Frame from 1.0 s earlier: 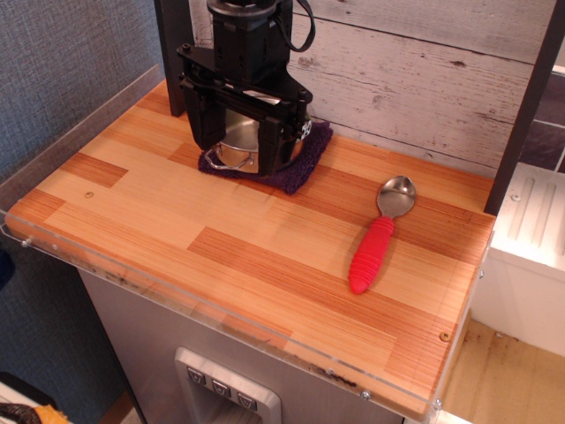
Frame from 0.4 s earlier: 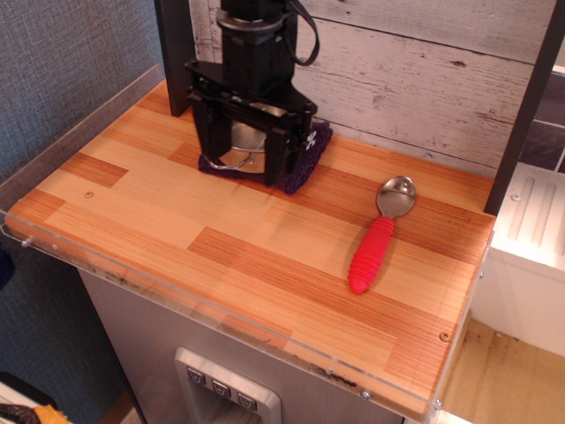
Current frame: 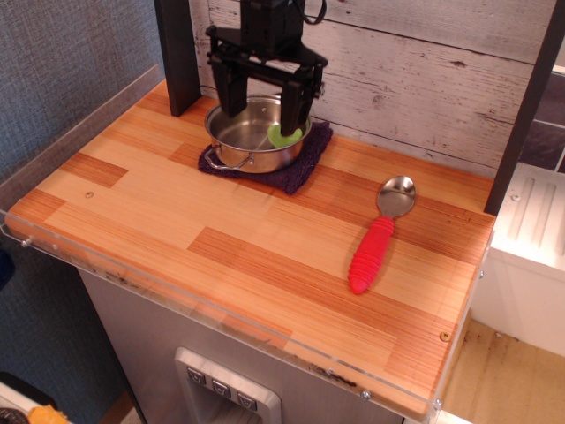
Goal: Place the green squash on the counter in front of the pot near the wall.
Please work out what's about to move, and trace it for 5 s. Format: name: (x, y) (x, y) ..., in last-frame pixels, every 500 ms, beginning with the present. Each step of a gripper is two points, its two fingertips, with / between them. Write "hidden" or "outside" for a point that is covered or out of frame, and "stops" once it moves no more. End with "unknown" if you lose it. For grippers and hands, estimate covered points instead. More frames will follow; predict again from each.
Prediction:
green toy vegetable: (284, 132) (283, 131) (277, 121) (276, 121) (272, 121) (266, 113) (259, 75) (191, 101) (124, 126) (126, 146) (128, 154)
black robot gripper: (233, 116)/(290, 135) (240, 121)/(292, 138) (237, 146)/(289, 158) (240, 139)/(292, 152) (243, 129)/(292, 140) (244, 123)/(286, 134) (234, 86)/(278, 95) (166, 110)/(210, 121) (99, 135)/(141, 147) (94, 145)/(140, 156) (83, 135)/(137, 148)

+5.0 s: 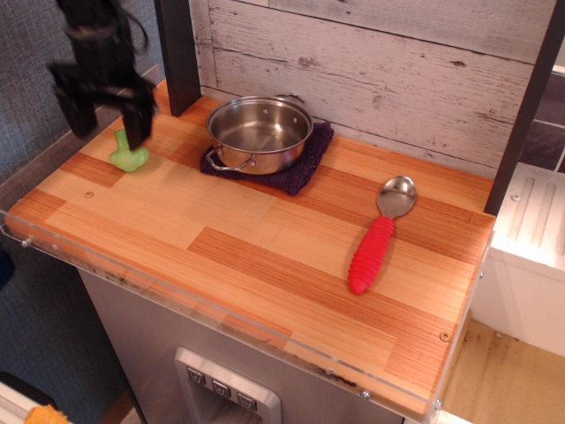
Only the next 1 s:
black robot gripper: (83, 135)/(137, 148) (109, 118)/(168, 135) (188, 142)/(245, 167)

